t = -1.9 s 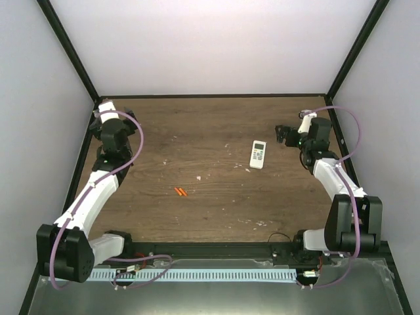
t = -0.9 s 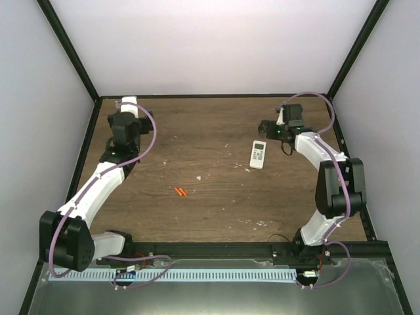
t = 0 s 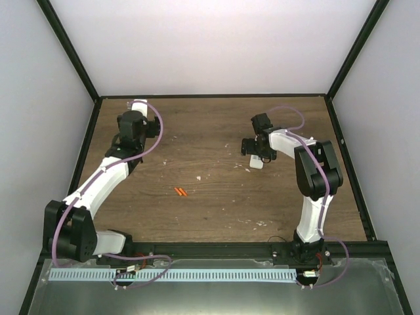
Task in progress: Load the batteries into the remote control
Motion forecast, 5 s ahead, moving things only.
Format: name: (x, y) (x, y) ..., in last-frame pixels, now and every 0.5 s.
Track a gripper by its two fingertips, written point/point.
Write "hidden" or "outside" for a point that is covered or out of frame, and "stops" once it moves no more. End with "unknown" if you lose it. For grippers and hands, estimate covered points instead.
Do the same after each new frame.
white remote control: (258, 154) (258, 154) (258, 155) (248, 154) (213, 139) (198, 139) (195, 133) (193, 133) (192, 135) (191, 143) (191, 147)
robot's left gripper: (130, 114)/(155, 115) (131, 113)/(157, 115) (136, 111)/(161, 113) (146, 115)/(169, 119) (160, 120)/(179, 121) (172, 123)/(188, 125) (179, 127)/(191, 128) (188, 127)/(190, 127) (187, 129)/(190, 129) (188, 135)/(189, 137) (188, 140)/(188, 142)
robot's right gripper: (244, 152)/(266, 155) (247, 156)/(268, 159) (251, 157)/(264, 159) (245, 158)/(256, 159) (210, 145)/(220, 141) (195, 145)/(205, 139) (191, 140)/(201, 134) (189, 140)/(199, 134) (189, 142)/(210, 128) (200, 154)/(212, 137) (197, 158)/(200, 150)

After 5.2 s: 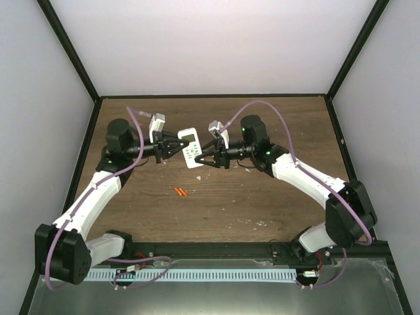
white remote control: (191, 148) (192, 149) (190, 148) (196, 140) (190, 140) (190, 133) (186, 136) (185, 135) stops
robot's left gripper: (188, 141)/(188, 143) (188, 142)/(189, 144) (186, 136)/(190, 144) (164, 124)/(178, 127) (156, 118)/(168, 107) (159, 136)/(169, 121) (166, 134)/(174, 120) (169, 134)/(175, 122) (172, 131)/(175, 127) (173, 131)/(175, 128) (174, 127)/(176, 125)
robot's right gripper: (197, 158)/(198, 152) (196, 158)/(197, 157) (196, 157)/(196, 155) (204, 147)/(206, 146) (201, 147)/(203, 145) (200, 138)/(201, 136) (195, 141)/(197, 139) (193, 138)/(195, 137) (192, 138)/(193, 137) (191, 139)/(195, 135) (186, 152)/(205, 132)

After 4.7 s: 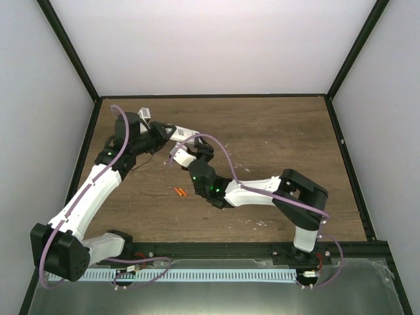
white remote control: (183, 135) (185, 134) (189, 143) (192, 150) (192, 151) (192, 152) (192, 152) (190, 152) (188, 152) (183, 145) (181, 149)
white battery cover: (194, 136) (196, 137) (199, 149) (201, 159) (201, 160) (201, 160) (201, 160) (201, 161) (200, 161) (203, 168) (218, 168)
robot's left gripper: (173, 130)/(175, 128) (174, 127)/(176, 126) (184, 139)/(185, 139) (184, 142)/(186, 142) (184, 143)/(186, 143) (184, 143)/(186, 143) (184, 143)/(185, 143) (183, 143)/(185, 143) (181, 143)/(183, 143) (174, 137)/(177, 137) (172, 136)/(175, 136)
robot's right gripper: (187, 146)/(198, 134) (191, 160)/(209, 137) (196, 170)/(209, 146) (198, 169)/(209, 147) (200, 167)/(209, 150) (201, 166)/(209, 152) (201, 166)/(208, 153) (201, 165)/(207, 153) (199, 166)/(206, 154) (202, 173)/(208, 162) (222, 169)/(231, 162)

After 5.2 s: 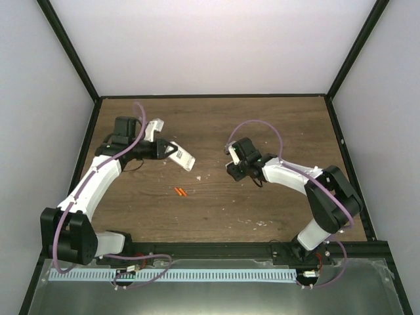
white remote control: (181, 156) (182, 161) (168, 158) (149, 160) (150, 167) (145, 174) (142, 176) (142, 176) (143, 175) stops
white battery cover: (230, 166) hidden hidden (237, 174) (237, 174) hidden hidden hidden hidden hidden hidden
robot's left gripper: (174, 148)/(177, 148) (175, 153)/(177, 152) (160, 152)/(162, 151) (139, 156)/(140, 155) (139, 164)/(141, 162) (135, 171)/(137, 169) stops
robot's right gripper: (230, 170)/(239, 164) (234, 176)/(245, 171) (231, 173)/(246, 165) (203, 171)/(212, 163) (181, 177)/(187, 171) (173, 188)/(177, 184) (171, 189)/(175, 185) (174, 192)/(177, 188) stops

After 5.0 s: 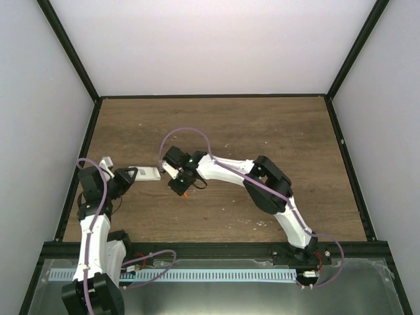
white remote control: (144, 173) (148, 162) (149, 153) (146, 155) (145, 155) (145, 156) (146, 156) (146, 157) (146, 157) (149, 157) (156, 155)
orange battery: hidden (188, 166) (188, 177) (190, 177) (190, 177) hidden hidden hidden hidden hidden (186, 156)
robot's left gripper: (135, 171)/(137, 169) (138, 161)/(139, 159) (139, 152)/(139, 150) (135, 152)/(136, 151) (136, 154)/(137, 152) (136, 154)/(137, 152) (136, 154)/(137, 153) (136, 155)/(137, 153) (136, 155)/(137, 154) (137, 155)/(138, 153) (147, 154)/(147, 153)
robot's right gripper: (175, 188)/(176, 188) (184, 157)/(185, 157) (174, 148)/(175, 147) (187, 167)/(197, 163) (192, 174)/(197, 164) (189, 179)/(191, 168) (189, 183)/(189, 174) (188, 182)/(189, 176) (189, 178)/(189, 178) (193, 173)/(193, 173) (181, 149)/(182, 149)

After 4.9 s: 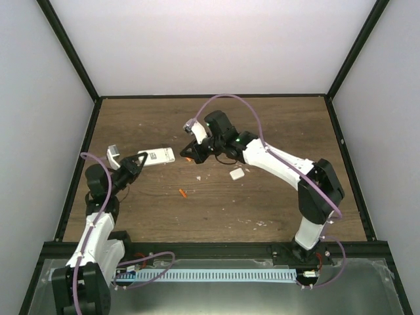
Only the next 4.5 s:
white remote control: (156, 157) (158, 145) (159, 144) stops
orange battery: (188, 158) (177, 143) (173, 140) (175, 138) (175, 137) (173, 137) (174, 139) (174, 138) (173, 134) (173, 133)
robot's left gripper: (146, 155)/(147, 154) (146, 145)/(146, 144) stops
robot's right gripper: (183, 152)/(183, 152) (174, 136)/(174, 135) (172, 132)/(173, 132) (173, 130)/(174, 130) (173, 129)/(173, 129) (171, 129)/(172, 129) (173, 131)/(174, 131) (173, 132)/(174, 131) (172, 133)/(175, 132) (170, 135)/(176, 131)

